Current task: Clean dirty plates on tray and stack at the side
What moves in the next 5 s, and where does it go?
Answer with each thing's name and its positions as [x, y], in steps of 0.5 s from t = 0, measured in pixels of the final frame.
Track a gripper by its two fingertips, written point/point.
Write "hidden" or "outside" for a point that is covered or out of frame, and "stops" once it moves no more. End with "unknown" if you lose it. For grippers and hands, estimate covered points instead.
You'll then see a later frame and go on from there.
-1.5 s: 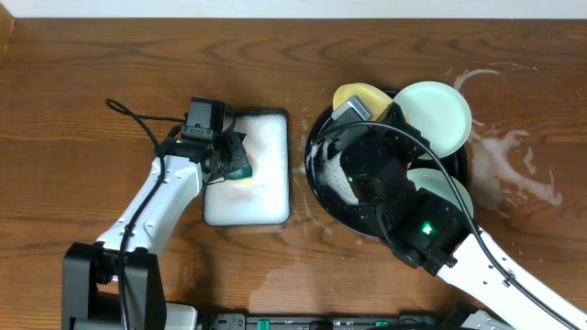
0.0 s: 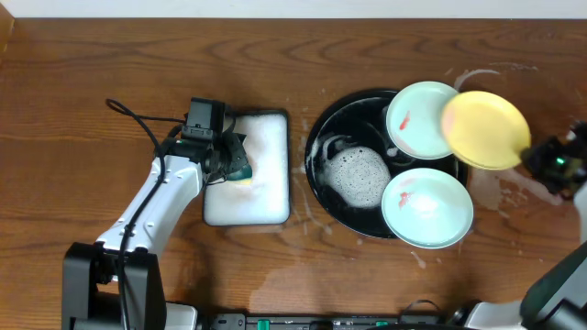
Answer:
yellow plate: [485, 130] [508, 142] [530, 153] stops
pale green plate: [428, 120] [428, 120] [428, 120] [428, 120] [428, 120] [419, 121] [373, 123] [353, 149] [360, 152] stops
green and yellow sponge: [238, 159] [238, 159] [238, 159] [238, 159] [238, 159] [238, 158] [238, 158] [237, 148] [247, 145] [310, 137] [363, 148]
robot's left gripper: [231, 160]/[233, 159] [231, 160]/[233, 159] [231, 159]/[233, 158] [231, 159]/[233, 158] [231, 159]/[233, 158] [231, 159]/[233, 158] [231, 159]/[233, 158] [230, 150]/[232, 149] [243, 147]/[245, 146] [307, 138]/[309, 137] [360, 151]/[362, 151]
robot's right gripper: [527, 152]/[527, 152] [561, 177]/[561, 177] [553, 158]/[558, 171] [456, 99]/[490, 118] [454, 127]/[478, 136] [463, 133]/[463, 133] [413, 123]/[413, 123] [394, 146]/[394, 146] [401, 153]/[401, 153] [399, 156]/[399, 156] [397, 158]/[397, 158]

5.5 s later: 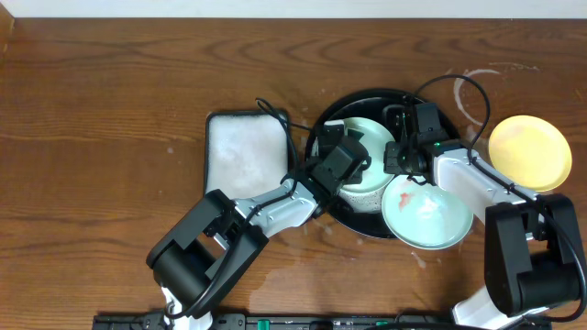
pale green plate: [359, 155] [359, 155] [359, 155] [359, 156] [360, 156] [360, 156] [360, 156] [360, 156] [360, 156] [364, 148] [376, 129]
green and yellow sponge: [349, 152] [344, 129] [341, 125] [340, 135] [331, 115] [345, 142] [334, 134] [332, 123] [340, 139] [312, 144] [281, 156]
robot's left gripper: [343, 154]/[345, 154] [332, 130]/[334, 130] [346, 132]/[348, 131] [336, 140]/[338, 140] [320, 114]/[322, 113] [351, 150]/[353, 150] [320, 144]/[322, 144] [331, 119]/[334, 119] [345, 145]/[347, 145] [300, 120]/[303, 120] [219, 140]/[221, 139]
robot's right gripper: [397, 159]/[397, 159] [397, 161]/[397, 161] [397, 161]/[397, 161] [397, 162]/[397, 162] [396, 162]/[396, 162] [396, 162]/[396, 162] [396, 163]/[396, 163] [396, 163]/[396, 163] [395, 163]/[395, 163] [395, 163]/[395, 163] [402, 140]/[402, 140]

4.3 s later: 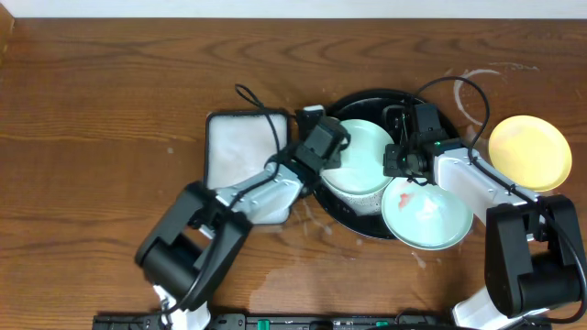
pale green plate: [360, 156] [371, 137] [383, 118] [394, 99] [394, 103] [406, 103] [420, 108] [472, 123] [525, 158] [533, 159] [531, 152]
green and yellow sponge: [325, 139] [294, 151] [263, 163] [232, 174] stops
robot's left gripper: [317, 141]/[320, 141] [257, 112]/[260, 112] [211, 159]/[214, 158] [223, 171]/[226, 170] [224, 173]/[227, 172] stops
robot's right gripper: [395, 163]/[395, 163] [396, 158]/[396, 158] [424, 118]/[424, 118] [424, 92]/[424, 92] [406, 87]/[406, 87] [417, 86]/[417, 86] [463, 97]/[463, 97] [517, 128]/[517, 128] [574, 193]/[574, 193] [560, 175]/[573, 205] [506, 145]/[531, 175]

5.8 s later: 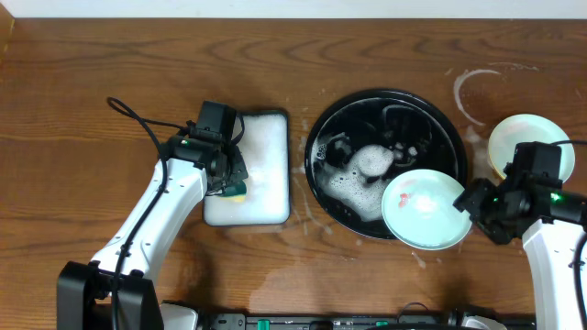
pale green plate: [427, 209] [427, 209] [425, 206] [407, 187] [386, 156] [374, 163] stops
green and yellow sponge: [231, 179] [231, 179] [231, 179] [231, 179] [231, 179] [233, 174] [241, 163] [241, 173] [240, 174] [238, 171] [231, 148]
robot's left gripper: [224, 176]/[226, 175] [224, 176]/[226, 175] [224, 176]/[226, 175] [224, 176]/[226, 175] [224, 176]/[226, 175] [225, 172]/[227, 171] [234, 162]/[241, 160] [226, 163]/[251, 153] [222, 173]/[247, 164] [232, 166]/[239, 164] [229, 142]/[232, 140]
robot's right gripper: [456, 202]/[479, 222] [440, 217]/[466, 245] [426, 219]/[446, 241] [440, 210]/[440, 210] [421, 171]/[421, 171] [410, 177]/[410, 177] stops

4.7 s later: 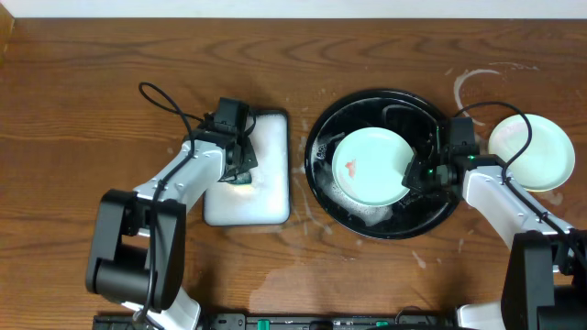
pale green plate: [373, 167] [373, 167] [375, 165] [377, 165] [378, 165] [379, 165] [379, 165] [375, 163] [364, 163] stops
green and yellow sponge: [238, 168] [225, 130] [237, 150] [231, 127] [233, 116] [240, 117] [248, 119] [253, 122] [260, 134] [295, 137] [332, 145]
robot's left gripper: [234, 163]/[237, 162] [223, 126]/[227, 125] [235, 154]/[238, 153] [224, 110]/[227, 109] [247, 128]/[250, 127] [251, 129]/[255, 129] [246, 114]/[249, 114] [252, 110]/[255, 111] [259, 131]/[262, 131] [303, 138]/[306, 138] [346, 138]/[349, 138]
robot's right gripper: [411, 180]/[411, 180] [411, 181]/[411, 181] [412, 176]/[412, 176] [417, 175]/[417, 175] [421, 175]/[421, 175] [421, 175]/[421, 175] [419, 174]/[419, 174] [412, 166]/[412, 166] [401, 163]/[401, 163] stops

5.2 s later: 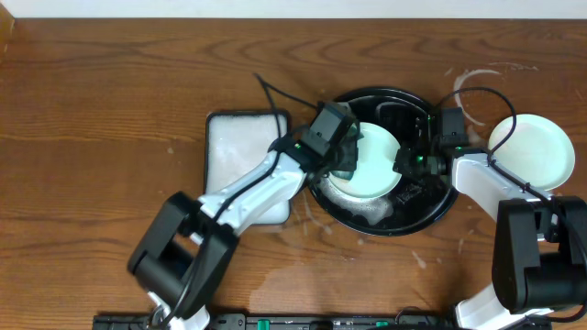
pale green plate: [362, 160] [362, 160] [362, 160] [362, 159] [361, 159] [361, 158] [361, 158] [360, 158] [363, 155] [377, 142] [391, 130]
green and yellow sponge: [346, 151] [352, 152] [358, 153] [350, 138] [354, 135] [354, 126] [346, 107] [344, 124] [335, 145] [287, 149] [239, 153]
robot's left gripper: [346, 150]/[349, 150] [377, 142]/[381, 143] [361, 155]/[364, 155] [335, 144]/[338, 145] [356, 123]/[360, 122] [343, 135]/[346, 135] [333, 103]/[336, 102] [362, 132]/[365, 132] [328, 141]/[332, 141] [258, 100]/[262, 100] [208, 148]/[212, 147]
robot's right gripper: [399, 163]/[399, 163] [399, 163]/[399, 163] [398, 164]/[398, 164] [397, 165]/[397, 165] [397, 165]/[397, 165] [397, 165]/[397, 165] [396, 165]/[396, 165] [396, 165]/[396, 165] [396, 165]/[396, 165] [395, 169]/[395, 169] [423, 132]/[423, 132]

